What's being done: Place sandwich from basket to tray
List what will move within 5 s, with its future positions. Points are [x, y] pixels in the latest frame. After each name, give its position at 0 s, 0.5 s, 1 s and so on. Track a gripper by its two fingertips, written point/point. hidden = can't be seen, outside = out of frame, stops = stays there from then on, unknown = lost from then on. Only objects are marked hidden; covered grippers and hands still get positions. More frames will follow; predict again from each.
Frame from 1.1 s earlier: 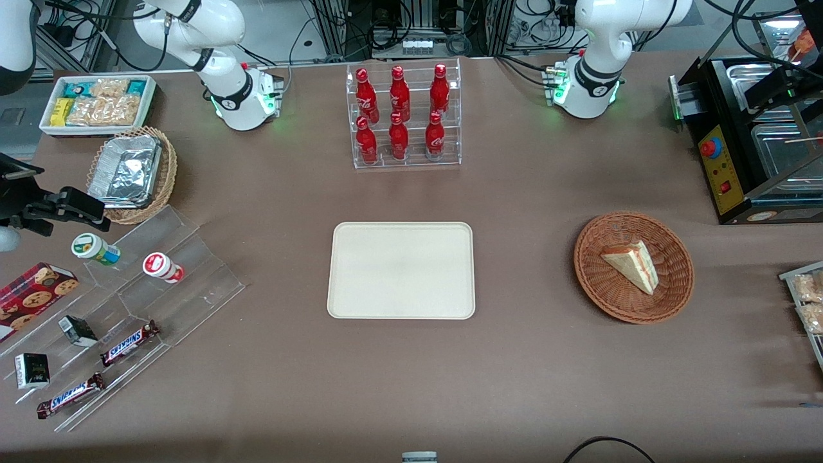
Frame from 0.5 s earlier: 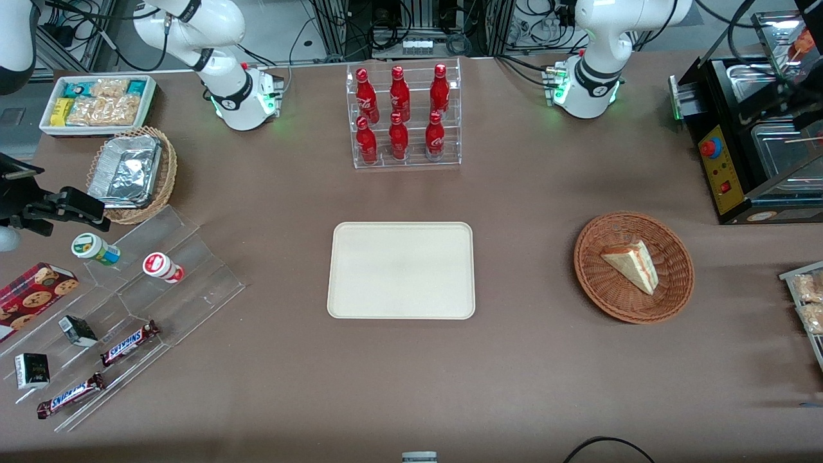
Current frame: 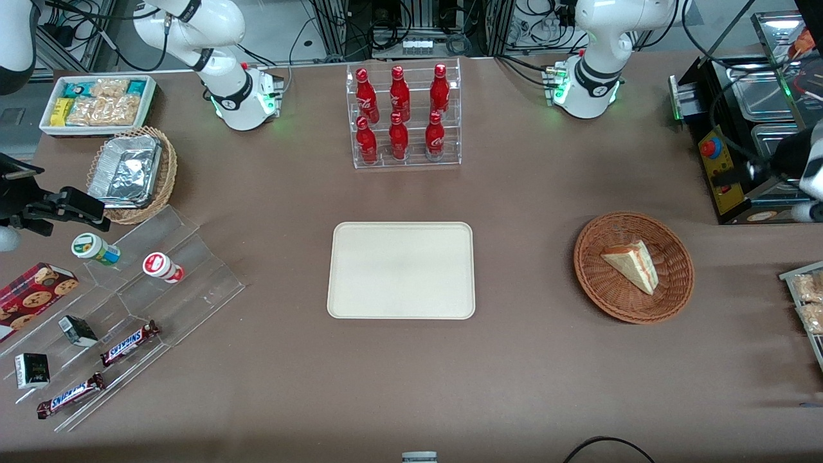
triangular sandwich: [633, 265] [633, 265] [633, 265] [633, 265] [633, 265] [642, 258] [646, 241] [610, 228] [523, 229] [455, 238] [435, 246]
gripper: [715, 180]/[760, 167] [686, 237]/[715, 210] [647, 260]/[665, 231] [630, 267]/[647, 238] [628, 263]/[640, 243] [639, 252]/[644, 245] [654, 227]/[659, 222] [611, 213]/[618, 208] [520, 207]/[528, 204] [439, 207]/[448, 206] [432, 228]/[441, 227]

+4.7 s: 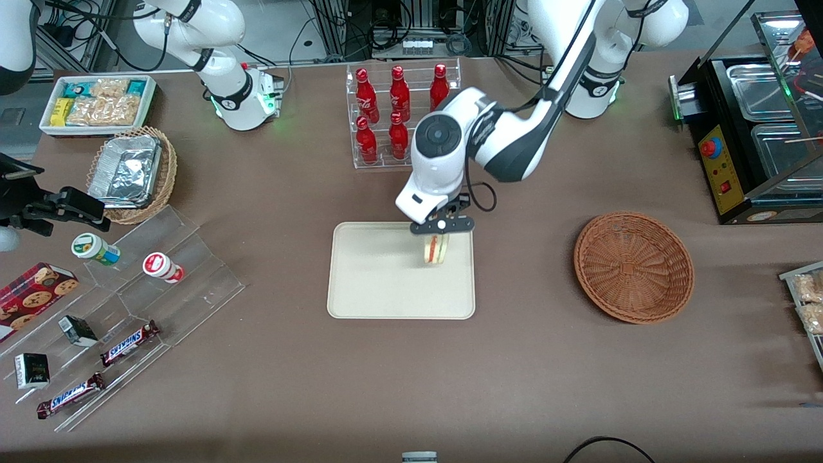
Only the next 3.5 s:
triangular sandwich: [436, 242] [434, 249] [432, 256] stops
gripper: [434, 217]/[443, 216] [429, 233]/[437, 232] [431, 239]/[438, 238] [428, 245]/[441, 243] [418, 240]/[452, 232] [444, 208]/[483, 195] [507, 180]/[550, 162] [613, 152]/[661, 137]

